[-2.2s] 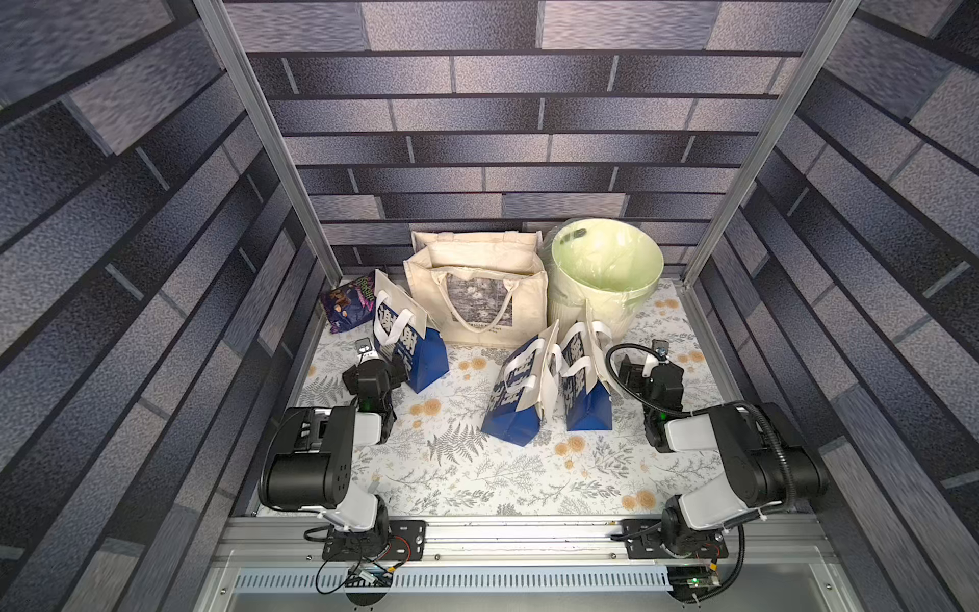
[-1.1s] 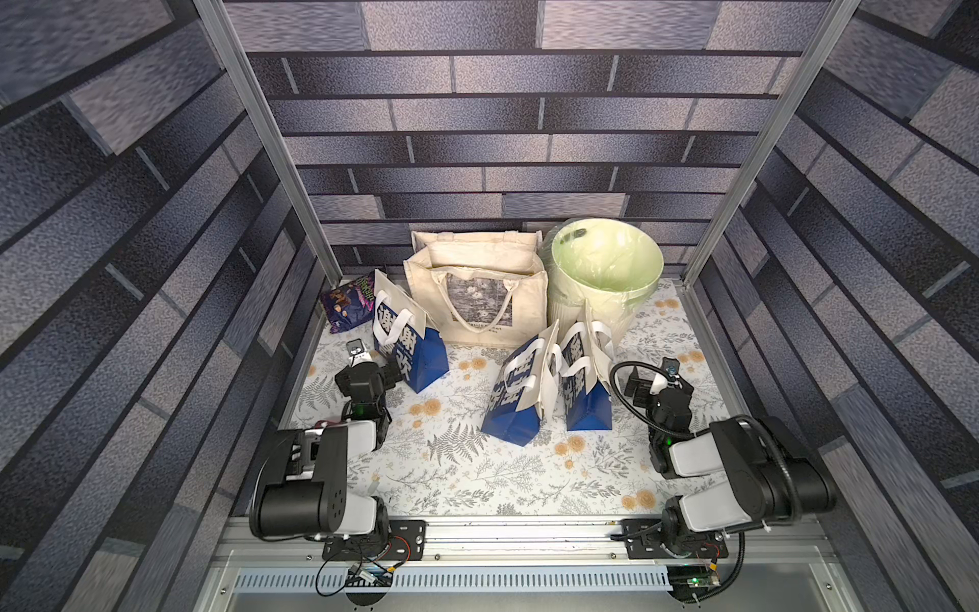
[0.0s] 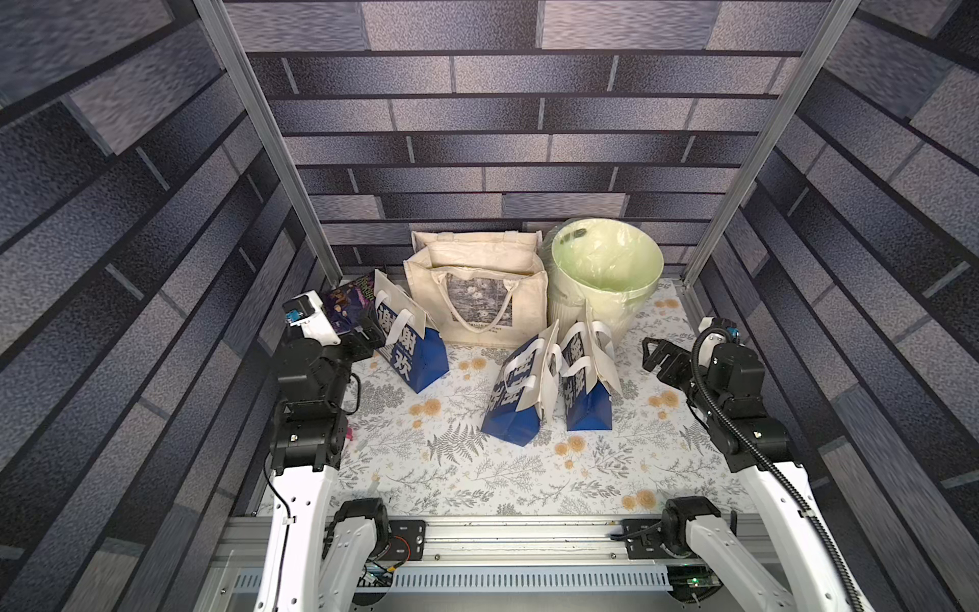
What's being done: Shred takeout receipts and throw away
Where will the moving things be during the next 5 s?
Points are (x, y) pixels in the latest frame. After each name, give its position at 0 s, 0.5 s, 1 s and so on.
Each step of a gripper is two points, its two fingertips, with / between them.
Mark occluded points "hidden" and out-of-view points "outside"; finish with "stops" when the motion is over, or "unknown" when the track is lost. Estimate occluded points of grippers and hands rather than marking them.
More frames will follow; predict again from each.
blue and white takeout bag: (522, 386) (522, 386) (522, 386) (521, 385) (517, 379) (504, 383) (499, 383) (498, 384) stops
white paper receipt: (548, 384) (547, 382) (547, 381) (545, 378) (538, 369) (520, 368) (511, 366) (510, 364) (509, 358) (509, 354) (512, 334)
robot's left gripper: (330, 319)/(373, 306) (469, 356)/(507, 385) (509, 394)/(527, 430) (519, 379)/(529, 396) (519, 374)/(520, 375) (496, 368)/(496, 369) (495, 371)/(496, 371) (494, 373)/(495, 373) (492, 374)/(493, 375) (487, 379)/(487, 379) (485, 380)/(486, 381)
robot's right gripper: (645, 341)/(680, 357) (633, 338)/(664, 350) (631, 339)/(663, 346) (623, 333)/(654, 337) (577, 348)/(604, 331) (535, 424)/(546, 386) (511, 407)/(525, 372) (517, 388)/(525, 371) (519, 373)/(519, 373) (515, 349)/(515, 349) (513, 344)/(513, 344)

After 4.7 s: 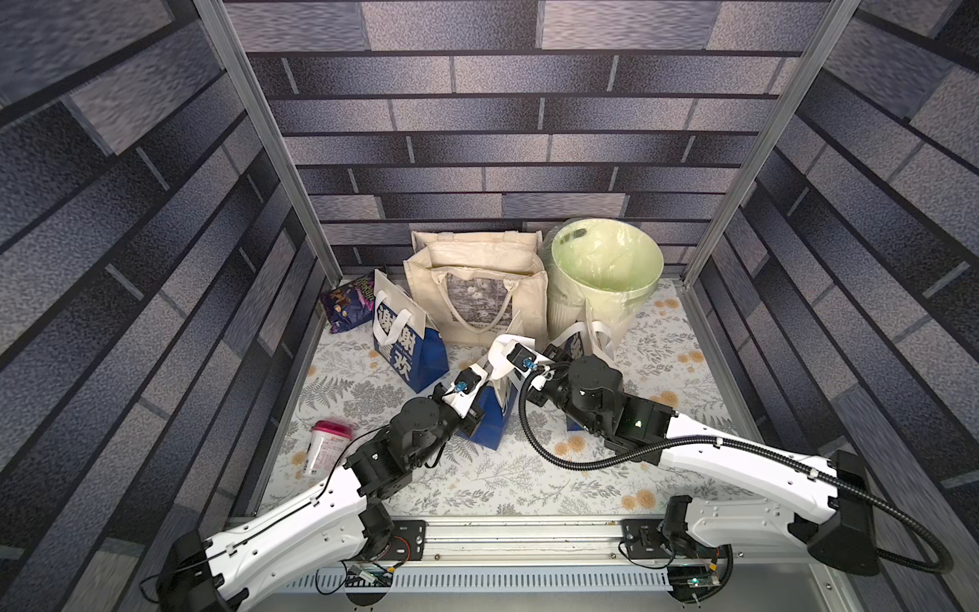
white paper receipt: (509, 353) (513, 321) (516, 307) (516, 322) (513, 338) (504, 357) (503, 357) (499, 336) (495, 315) (495, 301) (507, 292)
robot's left gripper: (486, 380)/(486, 380) (483, 383)/(484, 383) (472, 380)/(493, 399) (465, 387)/(491, 422) (461, 308)/(491, 354) (512, 333)/(519, 371) (519, 357)/(520, 367) (519, 341)/(520, 341) (492, 300)/(493, 300) (493, 287)/(494, 287) (502, 274)/(503, 274)
robot's right gripper: (514, 348)/(514, 348) (517, 323)/(517, 323) (525, 317)/(525, 317) (530, 335)/(530, 335) (535, 350)/(535, 350) (525, 366)/(525, 366) (525, 367)/(525, 367) (529, 362)/(529, 362) (533, 359)/(533, 359) (596, 245)/(596, 245) (597, 246)/(616, 249)

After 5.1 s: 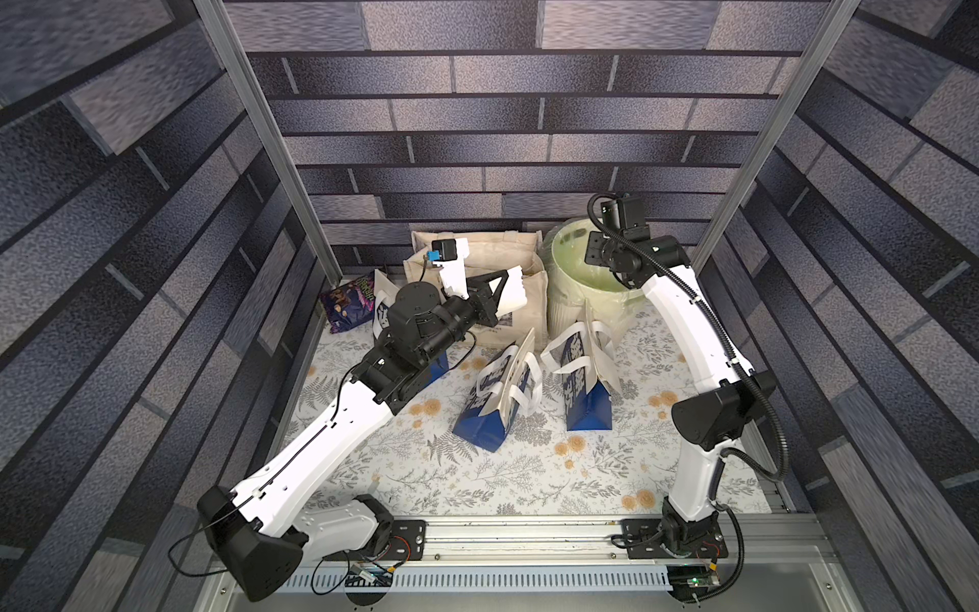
white paper receipt: (509, 291) (500, 283) (505, 283) (507, 283) (513, 288) (509, 323) (509, 333) (509, 329) (506, 330) (506, 323) (503, 320)
robot's left gripper: (505, 273)/(505, 273) (492, 264)/(492, 263) (493, 262)/(493, 262) (497, 261)/(497, 261) (463, 265)/(473, 257) (488, 287)/(502, 291) (500, 301)/(508, 306) (505, 306)/(509, 309) (506, 309)/(506, 309) (508, 301)/(508, 301) (501, 301)/(501, 301)
robot's right gripper: (593, 245)/(614, 248) (563, 274)/(577, 272) (524, 278)/(524, 278) (511, 282)/(511, 283) (513, 286)/(513, 286) (513, 326)/(513, 326) (512, 330)/(512, 330) (511, 328)/(511, 328) stops

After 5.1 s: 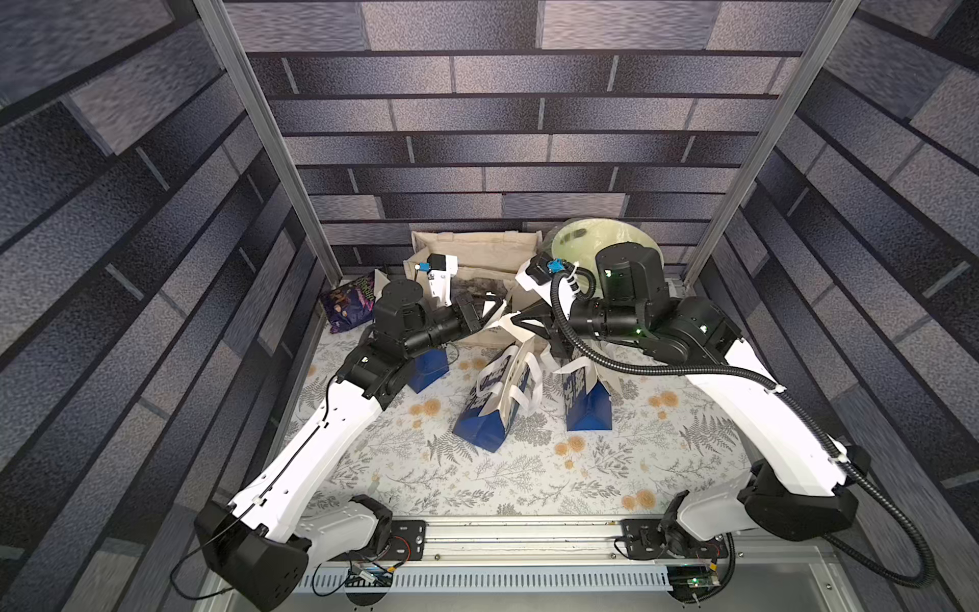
white paper receipt: (502, 320) (483, 318) (486, 316) (488, 310) (497, 305) (499, 304) (548, 254) hidden hidden hidden hidden
robot's left gripper: (500, 301)/(500, 300) (491, 304)/(491, 304) (492, 298)/(493, 298) (493, 295)/(493, 295) (504, 287)/(505, 286) (506, 286)/(507, 286) (488, 295)/(502, 286) (474, 310)/(493, 305) (500, 316)/(523, 319) (589, 352)/(614, 384) (576, 375)/(604, 404)
robot's right gripper: (512, 321)/(512, 321) (553, 263)/(553, 263) (583, 251)/(589, 250) (576, 255)/(594, 253) (506, 310)/(516, 313) (498, 307)/(498, 307) (548, 261)/(548, 261) (583, 267)/(586, 266) (583, 270)/(601, 266) (633, 314)/(657, 311) (647, 325)/(670, 323)

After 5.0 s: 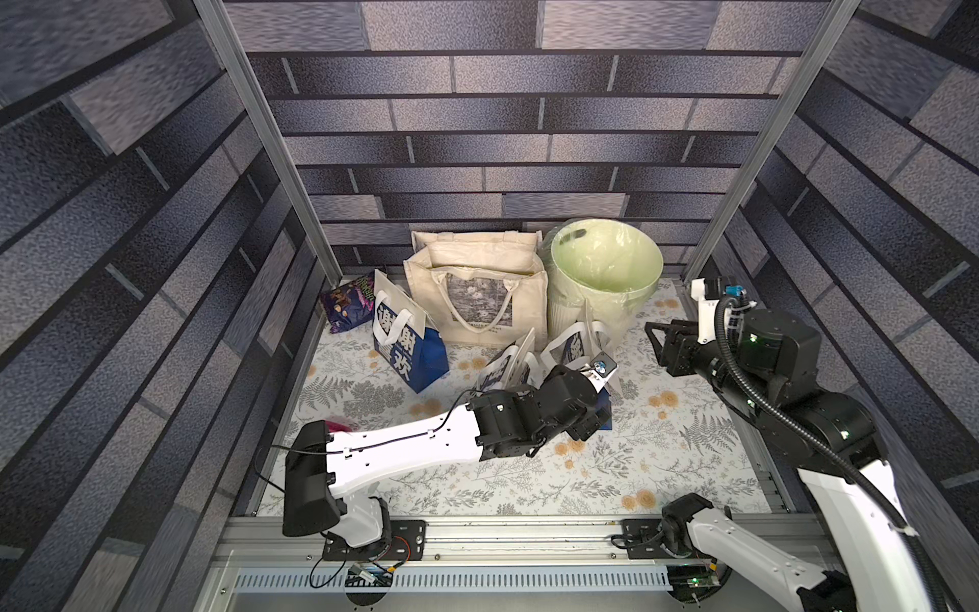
white paper receipt: (607, 369) (607, 369) (608, 370) (610, 372) (606, 373) (606, 372) (608, 363) (613, 350) (623, 332) (632, 317) (622, 325)
robot's left gripper: (576, 375)/(604, 404) (571, 374)/(594, 390) (585, 366)/(588, 368) (590, 368)/(591, 369) (588, 373)/(589, 373) (588, 374)/(588, 374) (587, 374)/(588, 375) (585, 373)/(586, 374) (582, 376)/(583, 376) (577, 376)/(585, 382) (561, 374)/(588, 397)
robot's right gripper: (647, 325)/(670, 323) (673, 350)/(699, 347) (667, 367)/(692, 362) (631, 414)/(647, 389) (615, 414)/(630, 386) (612, 395)/(625, 375) (611, 380)/(614, 375) (616, 360)/(616, 360) (624, 340)/(624, 340) (640, 324)/(640, 324) (648, 327)/(648, 327)

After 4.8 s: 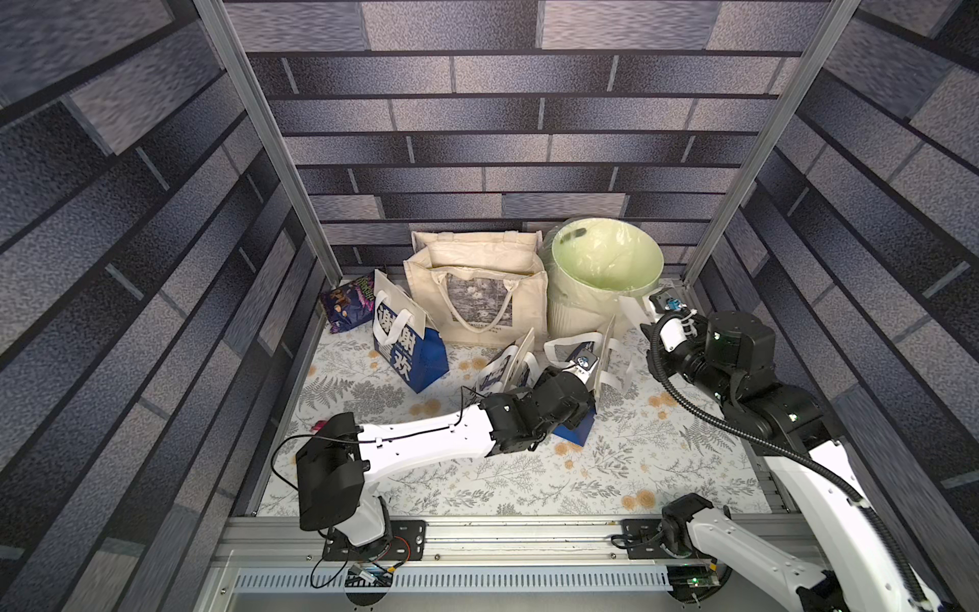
white paper receipt: (633, 312) (609, 340) (588, 357) (577, 360) (575, 349) (578, 342) (579, 337) (561, 327) (549, 320) stops
robot's left gripper: (566, 374)/(590, 393) (520, 324)/(552, 344) (554, 310)/(578, 335) (574, 327)/(585, 341) (582, 328)/(583, 328) (583, 314)/(583, 315) (559, 308)/(560, 308) (540, 293)/(541, 293) stops
robot's right gripper: (643, 325)/(643, 325) (626, 344)/(626, 344) (588, 366)/(588, 366) (572, 364)/(572, 364) (573, 357)/(573, 357) (601, 335)/(601, 335) (617, 296)/(617, 296) (601, 250)/(601, 250) (589, 247)/(614, 246) (613, 265)/(638, 261) (588, 264)/(612, 261)

